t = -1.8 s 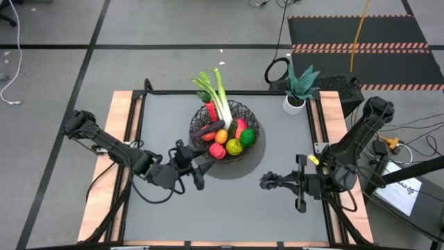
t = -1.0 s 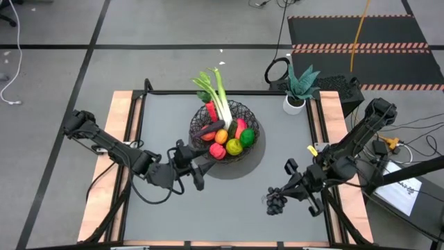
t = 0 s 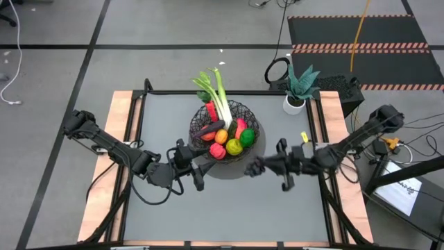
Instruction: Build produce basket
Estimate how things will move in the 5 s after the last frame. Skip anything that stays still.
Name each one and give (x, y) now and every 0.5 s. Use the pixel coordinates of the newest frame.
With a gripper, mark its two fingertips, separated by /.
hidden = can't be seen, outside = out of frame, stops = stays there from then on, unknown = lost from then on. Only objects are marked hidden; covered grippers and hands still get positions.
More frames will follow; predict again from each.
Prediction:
dark grape bunch: (255, 167) (234, 147) (223, 135) (226, 139) (228, 143) stops
robot's left gripper: (211, 149)/(217, 160) (212, 147)/(218, 159) (212, 150)/(218, 162) (212, 150)/(218, 162) (211, 153)/(217, 166) (210, 149)/(216, 161) (212, 144)/(216, 152) (215, 156)/(215, 157) (204, 160)/(204, 160) (187, 152)/(187, 152) (182, 152)/(182, 152)
robot's right gripper: (260, 161)/(260, 161) (238, 135)/(238, 135) (225, 127)/(225, 127) (224, 127)/(224, 126) (231, 133)/(233, 126) (261, 164)/(260, 159) (272, 166)/(272, 166) (274, 161)/(274, 161) (274, 162)/(274, 162) (278, 159)/(278, 159) (282, 157)/(282, 157)

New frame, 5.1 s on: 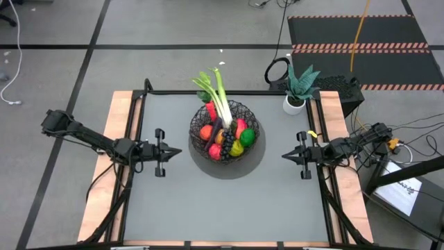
robot's right gripper: (282, 156)/(282, 156) (282, 158)/(282, 158) (282, 157)/(282, 157) (279, 155)/(279, 155) (279, 156)/(279, 156) (279, 153)/(279, 153) (277, 152)/(277, 152) stops

